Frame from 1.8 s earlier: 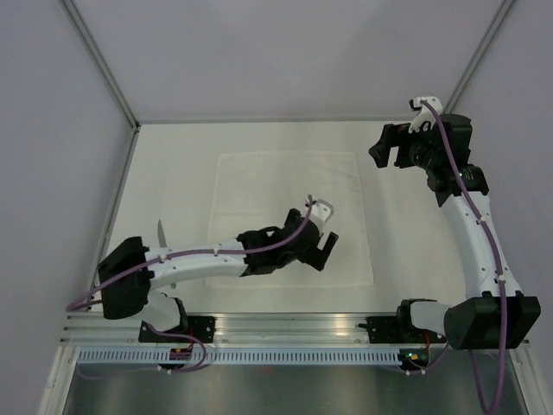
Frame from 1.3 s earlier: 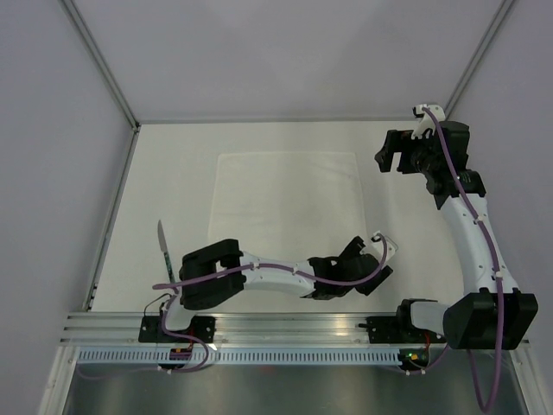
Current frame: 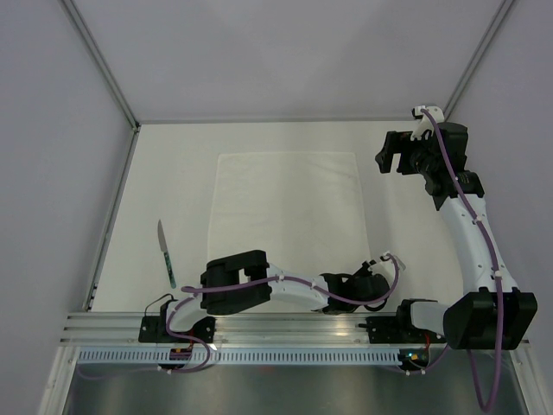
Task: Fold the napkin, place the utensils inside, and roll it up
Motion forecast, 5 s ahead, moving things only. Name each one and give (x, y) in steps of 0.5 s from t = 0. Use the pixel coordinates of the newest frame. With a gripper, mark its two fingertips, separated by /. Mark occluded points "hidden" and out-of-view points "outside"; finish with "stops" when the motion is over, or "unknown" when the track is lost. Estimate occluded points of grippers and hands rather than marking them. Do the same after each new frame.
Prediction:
white cloth napkin: (289, 220) (289, 220) (289, 220) (287, 219) (284, 217) (276, 211) (266, 203) (264, 201) (261, 198) (260, 197) (258, 196)
robot's left gripper: (369, 276)/(372, 281) (372, 279)/(372, 279) (376, 276)/(376, 276) (357, 255)/(357, 255) (329, 223)/(329, 223) (297, 192)/(297, 192) (273, 165)/(273, 165) (254, 160)/(254, 160) (243, 152)/(243, 152) (235, 146)/(235, 146) (227, 147)/(227, 147)
robot's right gripper: (378, 157)/(407, 154) (378, 157)/(407, 154) (378, 159)/(406, 156) (377, 159)/(406, 156) (376, 160)/(404, 157) (369, 168)/(395, 165) (367, 171)/(392, 168) (365, 173)/(390, 171) stops

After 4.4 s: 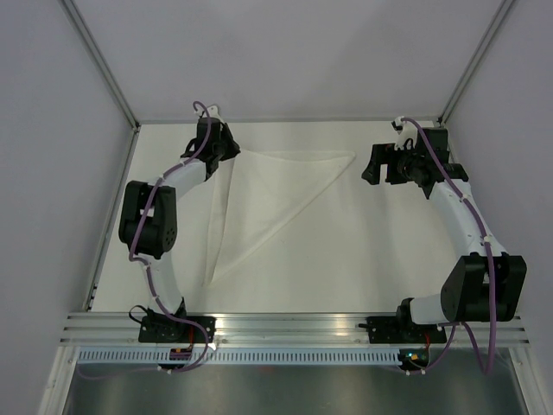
white cloth napkin: (260, 197) (258, 196) (257, 194) (257, 194) (256, 192) (254, 190) stops
robot's left gripper: (238, 147)/(238, 147) (229, 147)/(229, 147) (227, 144)/(227, 144) (229, 142)/(229, 142) (228, 139)/(228, 139) (224, 134)/(224, 134) (218, 133)/(218, 133) (214, 133)/(214, 133) (213, 142)/(213, 142) (208, 146)/(208, 146) (194, 148)/(207, 141)
robot's right gripper: (364, 175)/(388, 172) (364, 175)/(388, 173) (364, 175)/(388, 173) (358, 162)/(380, 160) (350, 163)/(370, 161) stops

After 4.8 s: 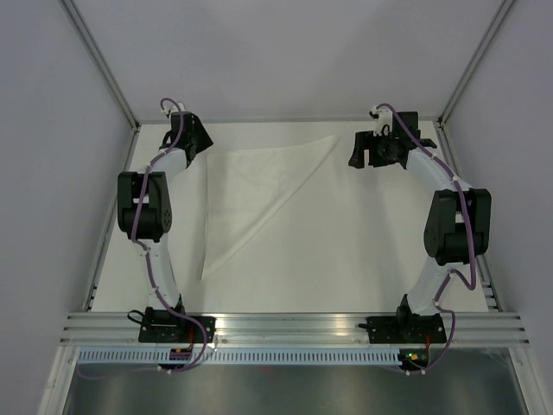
knife with green handle: hidden (166, 253) (166, 253) (167, 252) (171, 248) (173, 232) (174, 212) (207, 180) (256, 175) (278, 190) (281, 194)
robot's left gripper: (198, 146)/(209, 140) (176, 183)/(187, 172) (154, 241)/(163, 226) (160, 261)/(169, 247) (167, 251)/(171, 245) (171, 231)/(172, 230) (171, 210)/(171, 210) (195, 173)/(196, 173) (266, 179)/(267, 179) (281, 187)/(281, 187) (283, 192)/(284, 192)
robot's right gripper: (351, 163)/(371, 160) (349, 165)/(368, 161) (346, 170)/(364, 166) (344, 172)/(362, 168) (344, 175)/(361, 171) (344, 175)/(361, 171) (344, 173)/(361, 170) (344, 172)/(362, 169) (346, 172)/(364, 168) (353, 170)/(372, 167) (353, 172)/(371, 169)

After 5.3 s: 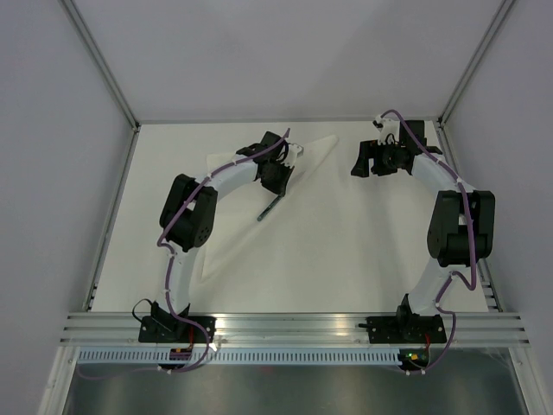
white cloth napkin: (251, 191) (251, 191) (253, 192) (259, 197) (265, 202) stops
knife with green handle: (282, 196) (283, 200) (284, 202) (291, 208) (296, 214) stops
robot's left gripper: (283, 194)/(284, 194) (283, 199)/(283, 200) (285, 201)/(286, 201) (296, 206)/(296, 206) (298, 213)/(298, 213) (296, 214)/(301, 217) (297, 187)/(309, 193) (193, 123)/(216, 121) (171, 150)/(194, 145) (172, 155)/(195, 151) (174, 157)/(196, 153)
robot's right gripper: (353, 172)/(371, 169) (353, 173)/(371, 171) (353, 174)/(371, 171) (353, 173)/(371, 170) (354, 173)/(372, 170) (354, 172)/(373, 169) (354, 168)/(372, 164) (266, 221)/(276, 199) (225, 293)/(225, 273) (214, 295)/(213, 278) (207, 297)/(206, 282)

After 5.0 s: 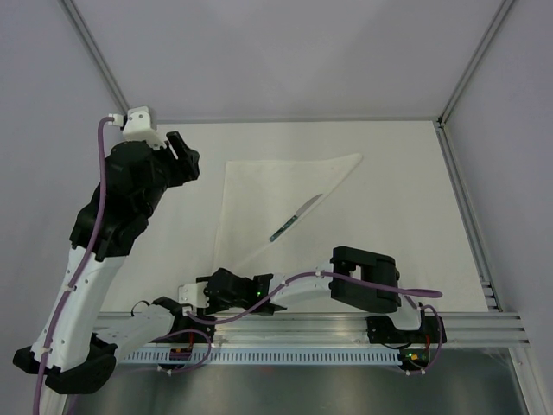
white cloth napkin: (266, 203) (266, 203) (266, 203) (268, 200) (272, 196) (277, 192) (280, 189) stops
robot's left gripper: (174, 157)/(196, 153) (176, 161)/(198, 157) (178, 164)/(200, 160) (181, 162)/(203, 158) (192, 159)/(214, 155) (207, 156)/(228, 154) (222, 164)/(242, 163) (231, 171)/(249, 170) (236, 181)/(253, 180) (249, 190)/(265, 190) (254, 193)/(270, 193)
robot's right gripper: (207, 297)/(206, 282) (207, 292)/(206, 284) (207, 282)/(207, 280) (211, 254)/(211, 253) (251, 214)/(251, 213) (293, 188)/(293, 188) (308, 183)/(308, 183) (314, 190)/(315, 190) (317, 197)/(328, 187) (344, 157)/(360, 154) (352, 164)/(366, 167)

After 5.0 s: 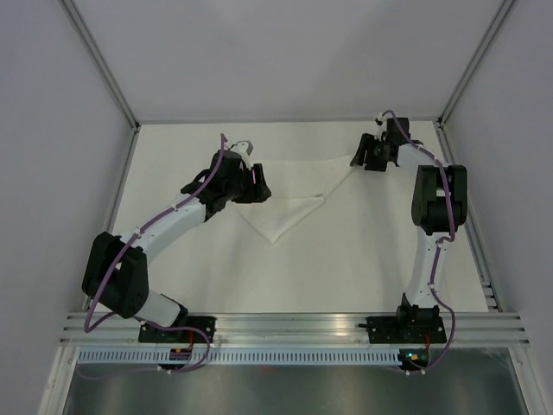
white cloth napkin: (282, 189) (282, 189) (282, 189) (280, 190) (276, 192) (271, 196) (268, 198) stops
robot's left gripper: (254, 193)/(270, 193) (255, 193)/(270, 193) (254, 198)/(270, 198) (255, 199)/(270, 198) (243, 181)/(259, 179) (235, 181)/(251, 177) (234, 181)/(250, 178) (232, 182)/(248, 178) (228, 182)/(245, 177) (227, 181)/(244, 177) (222, 177)/(239, 173)
robot's right gripper: (352, 164)/(366, 167) (352, 160)/(360, 164) (354, 159)/(354, 159) (345, 153)/(345, 153) (300, 177)/(300, 177) (278, 207)/(278, 207) (277, 224)/(277, 224) (274, 228)/(275, 225) (269, 235)/(270, 230) (266, 238)/(267, 233) (265, 211)/(267, 206)

